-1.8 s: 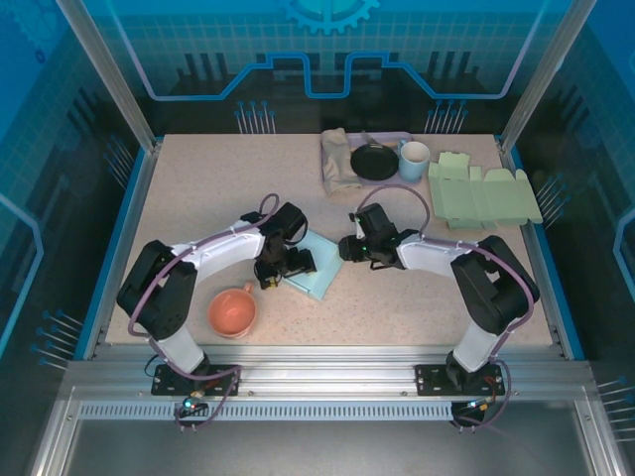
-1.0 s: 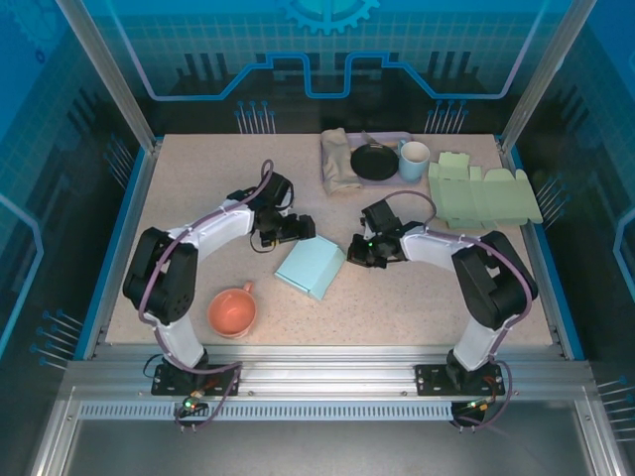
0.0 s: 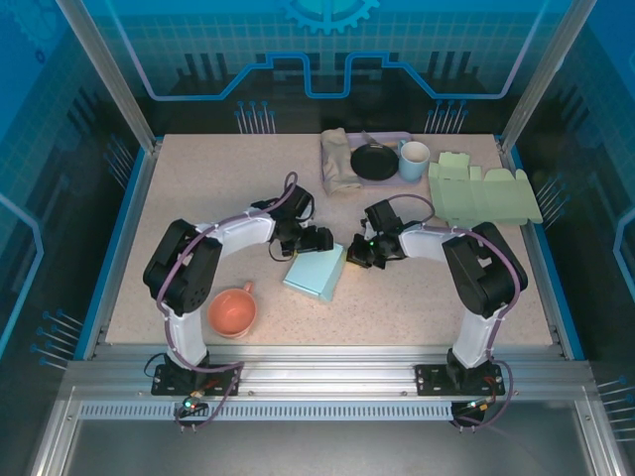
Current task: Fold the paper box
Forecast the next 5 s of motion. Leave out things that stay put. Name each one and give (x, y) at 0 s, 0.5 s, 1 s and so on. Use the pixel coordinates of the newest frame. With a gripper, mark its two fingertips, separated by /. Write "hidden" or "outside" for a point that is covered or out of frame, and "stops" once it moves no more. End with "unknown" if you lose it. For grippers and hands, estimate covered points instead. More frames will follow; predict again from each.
light blue paper box: (316, 271) (325, 273) (325, 273) (325, 272) (325, 272) (325, 272) (326, 272) (328, 273) (331, 268) (333, 266) (335, 263)
robot's left gripper: (304, 252)/(329, 249) (312, 259)/(336, 254) (297, 250)/(324, 243) (288, 275)/(315, 269) (292, 289)/(319, 282) (296, 297)/(323, 290) (302, 302)/(330, 294) (314, 308)/(341, 297) (319, 302)/(346, 292) (307, 289)/(333, 277) (312, 289)/(335, 277)
robot's right gripper: (349, 260)/(349, 260) (351, 259)/(351, 259) (358, 258)/(358, 258) (363, 279)/(363, 279) (352, 300)/(352, 300) (347, 301)/(347, 301) (346, 301)/(346, 301) (345, 301)/(345, 301) (350, 301)/(350, 301) (363, 261)/(383, 262) (343, 238)/(361, 233)

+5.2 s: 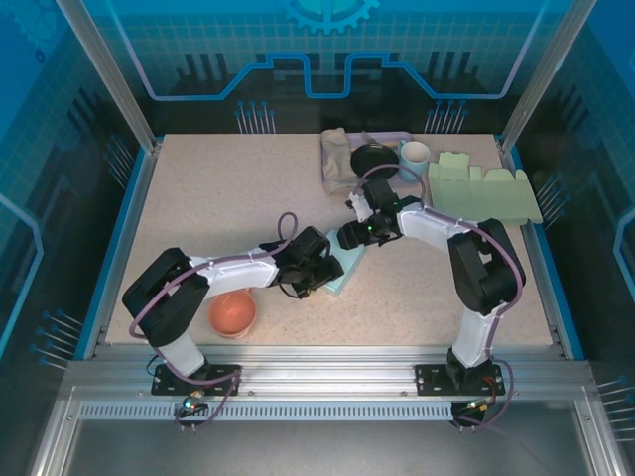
light blue paper box: (336, 261) (332, 245) (308, 235) (284, 226) (265, 219) stops
green paper box blank: (481, 194) (481, 194) (481, 194) (481, 194) (481, 194) (481, 194) (482, 194) (483, 188) (473, 169) (421, 212) (400, 226)
robot's left gripper: (314, 287)/(336, 275) (304, 260)/(321, 251) (258, 223)/(276, 216) (232, 217)/(251, 208) (220, 202)/(246, 190) (222, 227)/(248, 215) (223, 245)/(250, 233) (223, 244)/(250, 232) (248, 239)/(275, 237) (328, 236)/(356, 264) (357, 220)/(388, 247)
robot's right gripper: (343, 242)/(360, 237) (343, 238)/(355, 235) (300, 212)/(313, 211) (276, 228)/(290, 226) (323, 194)/(341, 190) (419, 197)/(438, 189) (431, 209)/(445, 202) (450, 201)/(450, 201) (462, 181)/(462, 181) (423, 195)/(423, 195) (402, 198)/(402, 198)

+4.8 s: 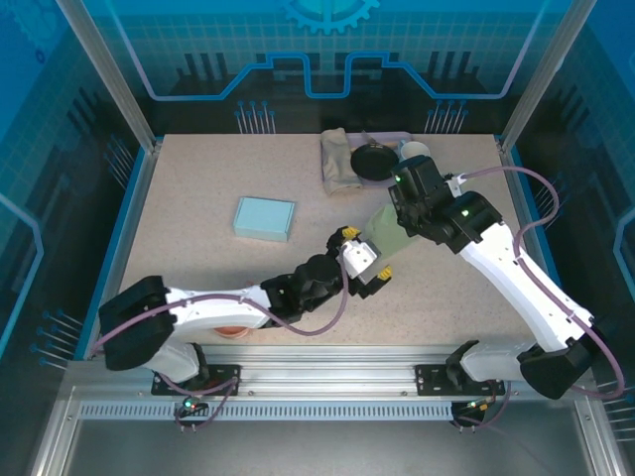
green paper box blank: (401, 224) (399, 229) (394, 233) (356, 242) (342, 258) (340, 260) (340, 263) (340, 265) (340, 264) (333, 271) (327, 274)
robot's left gripper: (359, 234)/(386, 265) (355, 216)/(367, 224) (353, 222)/(353, 222) (305, 217)/(305, 217) (291, 230)/(291, 231) (291, 232)/(291, 233) (290, 232)/(291, 232) (282, 227)/(293, 235) (283, 209)/(304, 225) (298, 211)/(318, 229) (294, 208)/(316, 223)
robot's right gripper: (403, 199)/(403, 199) (405, 204)/(405, 205) (406, 188)/(415, 207) (379, 194)/(393, 181) (362, 224)/(364, 203) (371, 230)/(370, 215) (373, 226)/(372, 216) (375, 223)/(375, 223) (371, 220)/(371, 220) (367, 227)/(367, 227) (363, 234)/(363, 234)

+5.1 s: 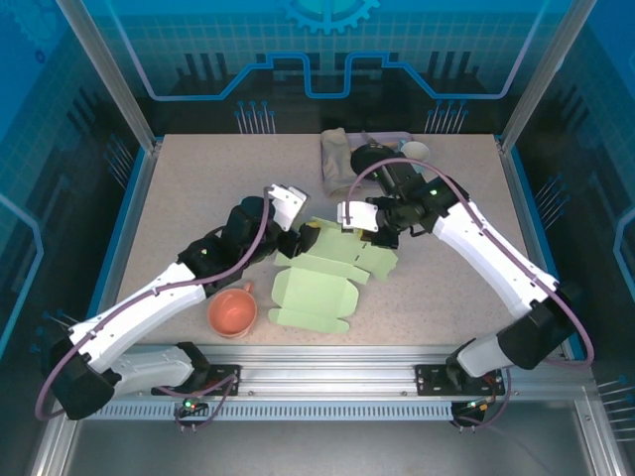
green paper box blank: (326, 274) (336, 276) (346, 278) (348, 274) (345, 275) (343, 276) (346, 273) (345, 271) (344, 269) (345, 270) (349, 269)
robot's left gripper: (293, 208)/(315, 223) (302, 237)/(322, 244) (300, 258)/(323, 260) (303, 259)/(327, 257) (303, 254)/(328, 253) (304, 250)/(324, 259) (304, 260)/(325, 271) (302, 254)/(325, 265) (317, 251)/(337, 259) (323, 256)/(343, 260) (304, 239)/(326, 244)
robot's right gripper: (362, 234)/(362, 234) (375, 240)/(375, 240) (381, 240)/(381, 240) (380, 239)/(380, 239) (378, 242)/(378, 242) (382, 237)/(382, 237) (382, 237)/(382, 237) (382, 238)/(382, 238) (382, 237)/(382, 237) (382, 238)/(382, 238) (386, 232)/(386, 232)

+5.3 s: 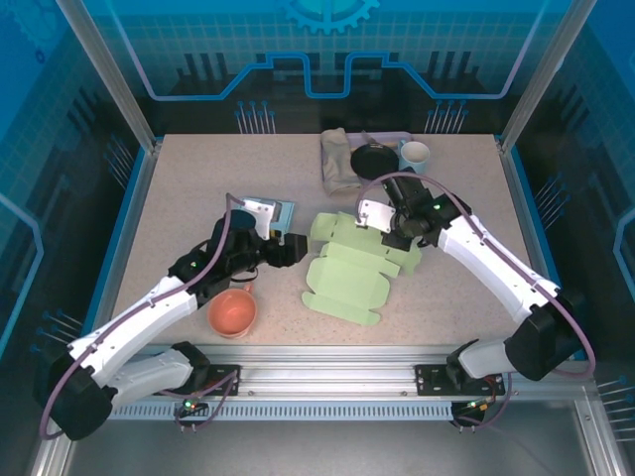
green paper box blank: (355, 264) (358, 281) (357, 287) (355, 292) (355, 291) (349, 283) (343, 277) stops
robot's left gripper: (280, 234)/(305, 239) (269, 238)/(295, 240) (269, 247)/(293, 249) (272, 248)/(295, 251) (280, 254)/(298, 258) (278, 266)/(296, 270) (282, 267)/(299, 272) (290, 265)/(305, 270) (298, 266)/(312, 271) (305, 261)/(317, 266) (305, 253)/(318, 258)
robot's right gripper: (388, 228)/(388, 228) (382, 237)/(382, 237) (372, 242)/(372, 242) (368, 243)/(368, 243) (367, 242)/(367, 242) (363, 236)/(363, 236) (356, 235)/(356, 235) stops

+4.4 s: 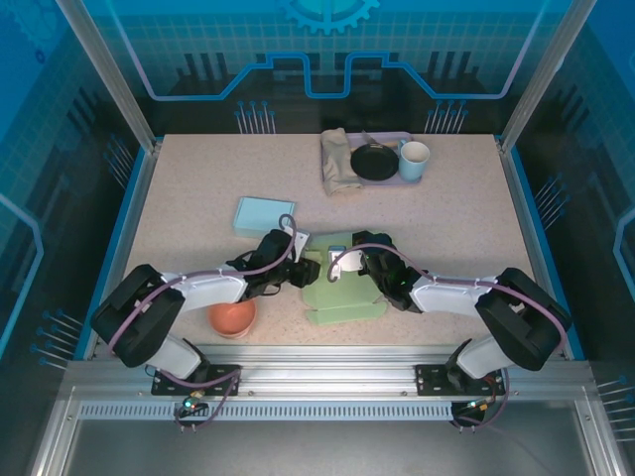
green paper box blank: (342, 276) (341, 275) (336, 274) (329, 271) stops
robot's left gripper: (305, 263)/(316, 267) (305, 254)/(318, 259) (300, 250)/(309, 252) (294, 246)/(298, 246) (292, 246)/(298, 246) (292, 247)/(305, 247) (295, 248)/(309, 249) (304, 249)/(306, 249) (298, 247)/(300, 247) stops
robot's right gripper: (356, 235)/(356, 235) (356, 236)/(356, 236) (355, 235)/(355, 235) (349, 233)/(349, 233) (348, 233)/(348, 233) (352, 233)/(352, 233) (355, 236)/(355, 236) (355, 236)/(355, 236) (359, 243)/(361, 234) (367, 224)/(378, 212) (357, 225)/(375, 225)

